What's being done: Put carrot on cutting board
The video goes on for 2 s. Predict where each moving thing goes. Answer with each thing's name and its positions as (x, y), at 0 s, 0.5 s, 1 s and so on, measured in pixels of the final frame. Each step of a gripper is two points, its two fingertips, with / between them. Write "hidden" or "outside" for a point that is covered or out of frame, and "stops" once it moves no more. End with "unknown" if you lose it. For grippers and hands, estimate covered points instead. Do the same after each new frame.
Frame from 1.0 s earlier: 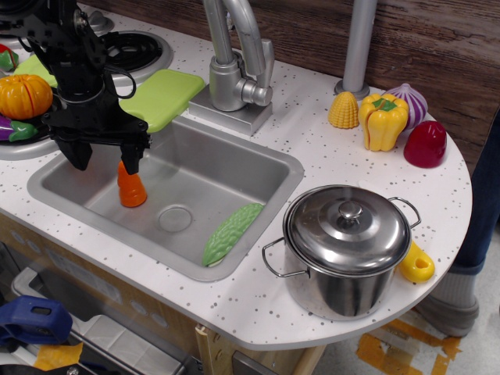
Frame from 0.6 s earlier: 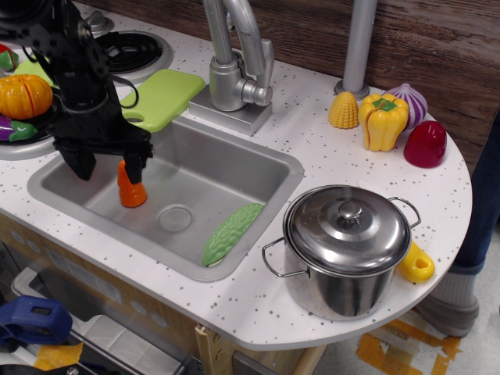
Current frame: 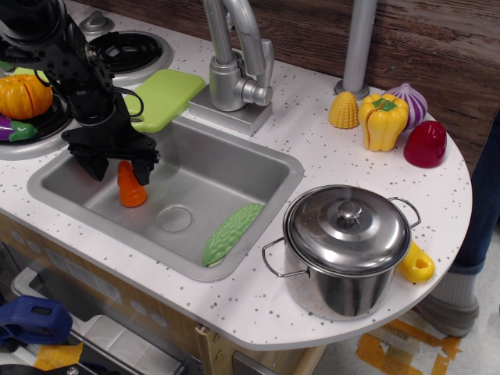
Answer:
orange toy carrot: (130, 187) (131, 190) (131, 193) (113, 140) (120, 91)
black robot gripper: (99, 179)/(144, 184) (107, 187)/(143, 190) (116, 195)/(143, 196) (99, 138)/(127, 142) (106, 87)/(134, 95)

